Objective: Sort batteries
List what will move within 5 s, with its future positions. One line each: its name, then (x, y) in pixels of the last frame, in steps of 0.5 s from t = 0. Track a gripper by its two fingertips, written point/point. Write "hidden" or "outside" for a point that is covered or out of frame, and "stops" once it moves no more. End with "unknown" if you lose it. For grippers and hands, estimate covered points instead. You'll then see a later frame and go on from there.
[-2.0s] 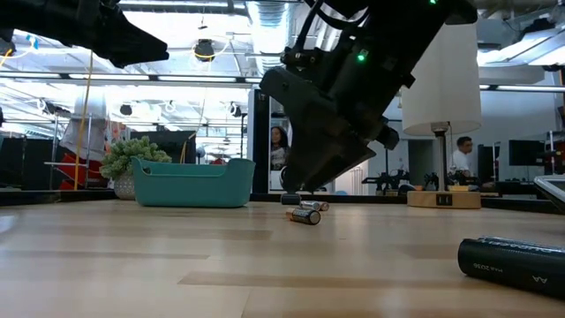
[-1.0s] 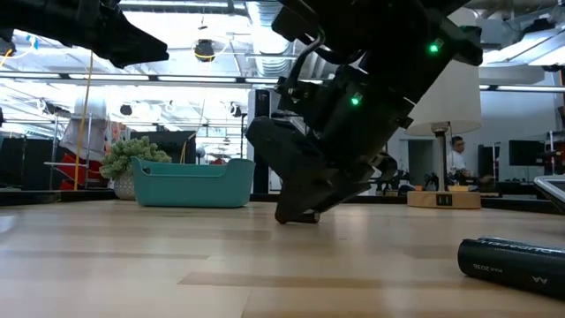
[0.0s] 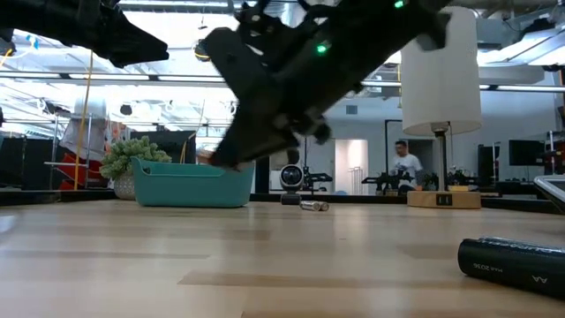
black and copper battery: (215, 160) (147, 95) hidden hidden hidden hidden hidden hidden hidden hidden hidden
robot's left gripper: (169, 58)/(168, 51) (168, 62)/(167, 52) (164, 75)/(163, 67) (164, 84)/(163, 76) (164, 84)/(163, 76) (166, 79)/(166, 71) (167, 79)/(166, 71) (198, 100)/(196, 93) (232, 107)/(229, 102) (246, 85)/(241, 82) (249, 76)/(242, 73)
robot's right gripper: (214, 161)/(217, 161) (147, 94)/(151, 96) outside outside outside outside (128, 83)/(149, 95) (295, 74)/(306, 83) (349, 132)/(360, 139) (346, 138)/(351, 150) (406, 162)/(411, 169)

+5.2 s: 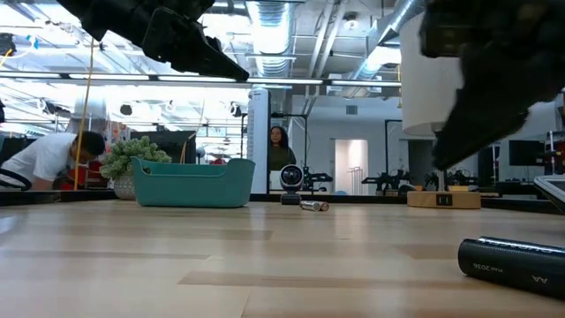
robot's left gripper: (248, 77)/(242, 76) (250, 74)/(245, 72) (245, 84)/(239, 83) (243, 77)/(237, 75) (224, 71)/(219, 68) (204, 65)/(199, 62) (202, 67)/(196, 65) stops
robot's right gripper: (434, 159)/(435, 169) (472, 190)/(470, 198) (507, 234)/(495, 236) (385, 212)/(390, 207) (307, 180)/(317, 176) (294, 184)/(305, 182) (298, 189)/(311, 186) (310, 199)/(323, 197) (314, 188)/(328, 188) stops

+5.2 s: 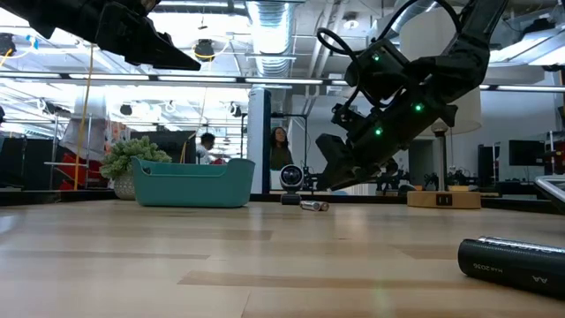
black and copper battery: (319, 206) (319, 206) (319, 206) (319, 206) (319, 206) (320, 206) (321, 206) (321, 206) (318, 201) (308, 185) (245, 134)
robot's right gripper: (316, 188)/(330, 188) (315, 188)/(329, 188) (316, 187)/(331, 188) (308, 187)/(323, 187) (313, 196)/(327, 195) (316, 201)/(331, 200) (316, 203)/(330, 202) (324, 212)/(334, 210) (328, 211)/(330, 211) (309, 190)/(311, 190) (248, 126)/(250, 127)

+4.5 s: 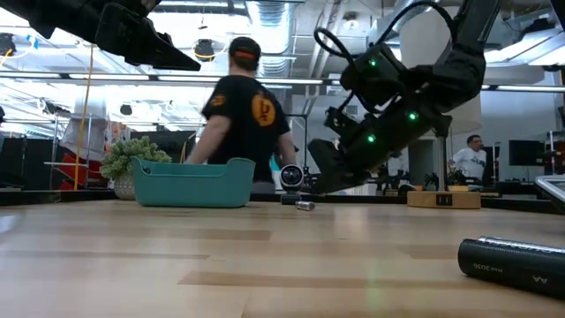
black and copper battery: (312, 189) (251, 135) (174, 118) hidden hidden hidden hidden hidden hidden hidden hidden
robot's left gripper: (200, 69)/(194, 66) (200, 67)/(194, 65) (200, 54)/(196, 49) (176, 30)/(169, 20) (173, 32)/(167, 22) (183, 40)/(177, 31) (199, 58)/(193, 52) (257, 89)/(252, 90) (302, 159)/(293, 165) (312, 200)/(302, 206) (301, 209)/(293, 214)
robot's right gripper: (311, 192)/(313, 192) (252, 131)/(254, 132) (158, 115)/(160, 116) outside outside (1, 43)/(45, 48) (152, 65)/(173, 69) (301, 59)/(312, 67) (357, 25)/(365, 36) (361, 21)/(369, 31) (360, 27)/(368, 36)

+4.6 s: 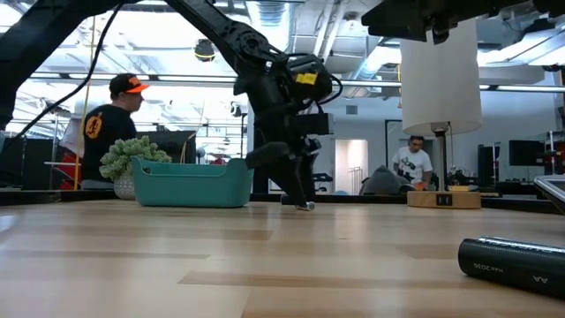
silver battery: (305, 206) (306, 206) (308, 206) (309, 206) (310, 207) (310, 207) (307, 179) (304, 144) hidden hidden hidden
robot's left gripper: (311, 200)/(302, 206) (301, 212)/(293, 216) (303, 214)/(294, 217) (303, 215)/(297, 216) (308, 215)/(299, 217) (302, 216)/(301, 217) (303, 207)/(301, 207) (309, 151)/(308, 150) (242, 137)/(242, 137) (203, 150)/(204, 151) (213, 119)/(213, 118)
robot's right gripper: (361, 21)/(369, 31) (359, 29)/(368, 38) (358, 33)/(367, 41) (358, 33)/(367, 41) (358, 33)/(367, 41) (358, 32)/(367, 41) (358, 32)/(367, 41) (358, 32)/(367, 40) (358, 29)/(367, 39) (358, 28)/(367, 39) (355, 49)/(359, 64)

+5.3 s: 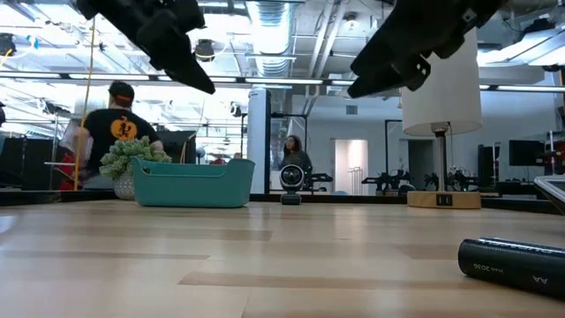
black and copper battery: (528, 269) (528, 269) (528, 269) (528, 269) (528, 269) (528, 269) (528, 269) (496, 281) (505, 280) (515, 279) (518, 279)
silver battery: (526, 252) (526, 252) (526, 252) (526, 252) (526, 252) (526, 252) (526, 252) (537, 254) (501, 245) (465, 235) (395, 207)
robot's left gripper: (214, 93)/(212, 89) (211, 82)/(208, 78) (208, 73)/(205, 68) (206, 72)/(203, 67) (207, 72)/(203, 67) (207, 72)/(203, 67) (207, 71)/(203, 67) (206, 73)/(203, 69) stops
robot's right gripper: (352, 70)/(350, 93) (460, 99)/(441, 141) (538, 211)/(500, 218) (532, 226)/(500, 225) (538, 231)/(507, 226) (547, 236)/(512, 229) (552, 232)/(513, 229) (557, 287)/(517, 264) (528, 279)/(512, 264) (462, 258)/(461, 255) (385, 220)/(386, 218)

